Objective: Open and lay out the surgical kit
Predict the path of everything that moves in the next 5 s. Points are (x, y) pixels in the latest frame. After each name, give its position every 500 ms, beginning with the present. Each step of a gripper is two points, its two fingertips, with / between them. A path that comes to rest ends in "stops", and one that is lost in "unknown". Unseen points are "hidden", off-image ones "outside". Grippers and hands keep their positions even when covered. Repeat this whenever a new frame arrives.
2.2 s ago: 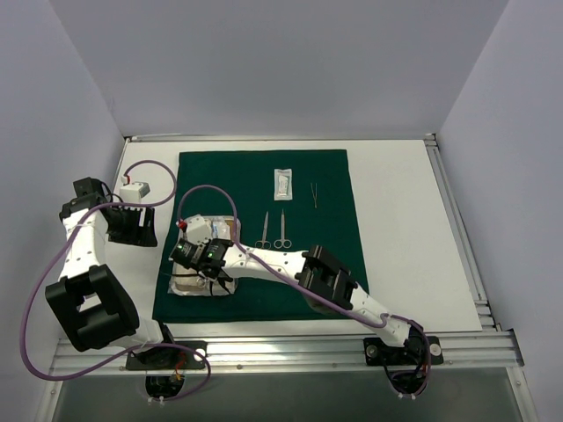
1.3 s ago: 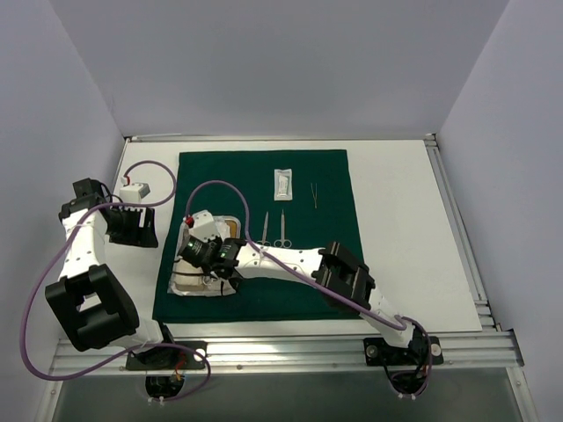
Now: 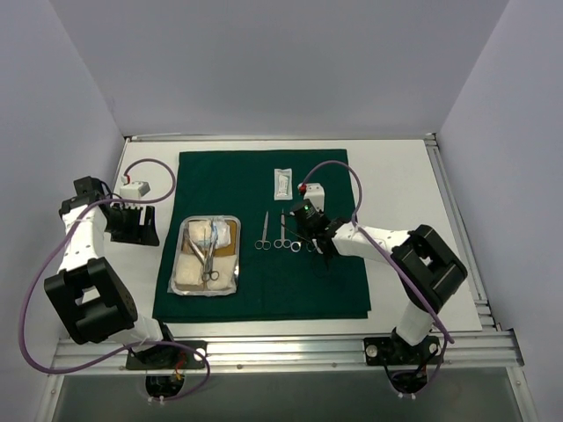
thin steel tweezers: (197, 251) (197, 251) (197, 251) (197, 251) (197, 251) (197, 251) (197, 251) (198, 251) (201, 248) (266, 213) (317, 191)
robot's left gripper: (139, 241)/(159, 244) (139, 242)/(159, 244) (139, 242)/(159, 244) (139, 242)/(159, 244) (145, 245)/(165, 247) stops
robot's right gripper: (305, 229)/(305, 229) (309, 232)/(309, 232) (306, 229)/(307, 229) (295, 218)/(301, 217) (207, 234)/(211, 232) (195, 240)/(197, 240) (201, 245)/(203, 244) (200, 246)/(200, 246) (193, 235)/(193, 235) (259, 191)/(259, 191) (322, 186)/(322, 186)

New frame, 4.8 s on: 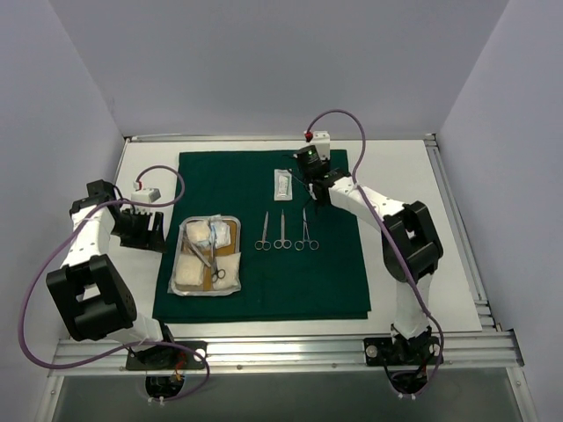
thin steel tweezers: (313, 189) (322, 193) (323, 193) (325, 193) (325, 193) hidden hidden hidden (325, 193) stops
robot's right gripper: (315, 177)/(315, 177) (324, 187)/(324, 187) (322, 188)/(322, 188) (322, 187)/(324, 187) (321, 184)/(323, 184) (255, 191)/(257, 191) (212, 243)/(214, 242) (208, 254)/(210, 253) (214, 264)/(216, 263) (209, 263)/(212, 262) (209, 263)/(210, 263)

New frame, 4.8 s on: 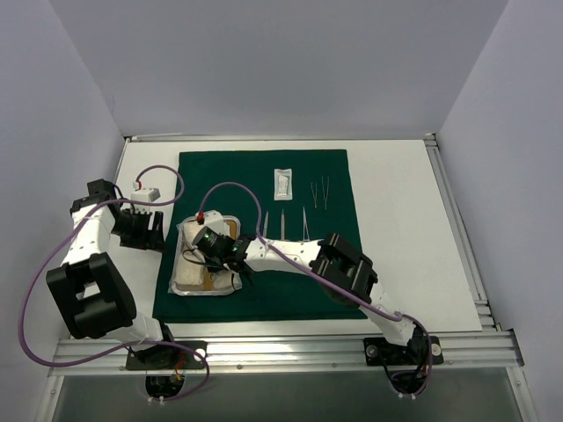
steel surgical scissors: (215, 263) (215, 258) (215, 253) (213, 248) (212, 248) (215, 247) (222, 248) (276, 229) (324, 222) (334, 236) (333, 233)
straight steel tweezers: hidden hidden hidden hidden (208, 236) (205, 236) (198, 237) stops
robot's left gripper: (148, 248)/(167, 250) (149, 247)/(168, 250) (174, 234)/(189, 239) (194, 224)/(208, 228) (205, 228)/(208, 229) (210, 228)/(211, 228) (201, 225)/(201, 226) stops
robot's right gripper: (209, 263)/(210, 262) (208, 259)/(208, 259) (212, 250)/(212, 250) (207, 247)/(207, 247) (206, 247)/(206, 247) (210, 246)/(210, 246) (216, 247)/(216, 247) (266, 228)/(266, 228) (331, 232)/(331, 232) stops

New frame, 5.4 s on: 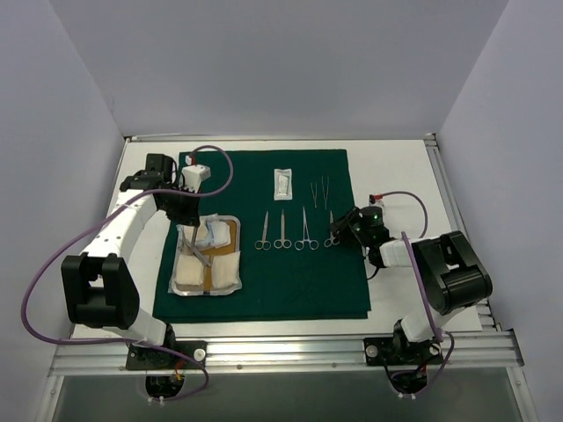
straight steel tweezers: (194, 237) (199, 230) (213, 214) (217, 197) (251, 186) (304, 181) (307, 190) stops
robot's left gripper: (198, 224)/(199, 224) (200, 219)/(200, 219) (214, 202)/(214, 202) (213, 195)/(213, 195) (198, 196)/(219, 198) (190, 196)/(213, 200) stops
robot's right gripper: (330, 227)/(334, 230) (329, 224)/(339, 229) (220, 220)/(235, 215) (215, 221)/(215, 221) (261, 199)/(261, 199) (299, 193)/(299, 193) (301, 201)/(301, 201) (303, 201)/(303, 201) (305, 200)/(306, 200) stops

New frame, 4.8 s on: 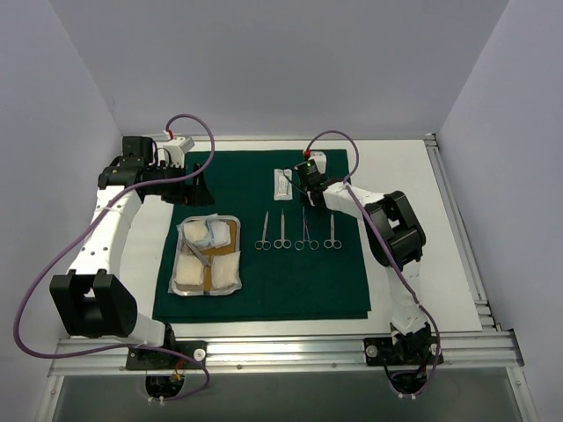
robot's left gripper: (191, 197)/(214, 201) (191, 197)/(214, 201) (186, 203)/(209, 207) (138, 232)/(162, 229) (126, 239)/(149, 234) (128, 238)/(151, 234) (135, 239)/(155, 236) (156, 237)/(173, 236) stops
robot's right gripper: (307, 198)/(307, 198) (308, 199)/(309, 199) (305, 183)/(307, 183) (215, 229)/(218, 228) (191, 248)/(194, 246) (190, 250)/(190, 250) (193, 246)/(193, 246) (202, 229)/(202, 229) (193, 226)/(196, 225) (195, 240)/(198, 239) (194, 235)/(194, 235)

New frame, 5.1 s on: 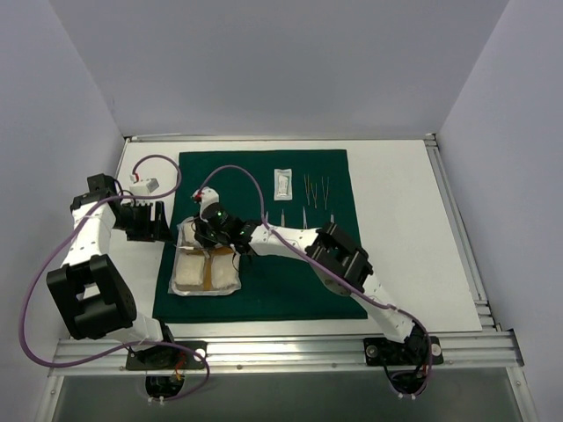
broad steel tweezers: (192, 248) (192, 234) (200, 222) (206, 219) (207, 208) (207, 205) (205, 204) (205, 204) (204, 206) (199, 202) (201, 214)
curved-tip steel tweezers: (201, 243) (202, 226) (208, 217) (215, 214) (216, 204) (216, 201) (214, 199) (214, 198) (213, 198) (209, 198) (207, 201)
robot's left gripper: (156, 239)/(173, 239) (155, 237)/(176, 237) (167, 224)/(185, 225) (184, 225)/(201, 226) (196, 217)/(210, 217) (203, 216)/(213, 216) (207, 217)/(215, 216) (211, 216)/(212, 216) (209, 223)/(209, 223) (173, 203)/(190, 204) (183, 200)/(195, 198)
robot's right gripper: (195, 236)/(195, 235) (201, 222)/(201, 222) (204, 208)/(204, 208) (215, 210)/(215, 210) (215, 201)/(215, 201) (215, 196)/(215, 196) (214, 195)/(214, 195) (212, 194)/(212, 194) (213, 194)/(213, 194) (209, 194)/(209, 194) (204, 199)/(204, 199)

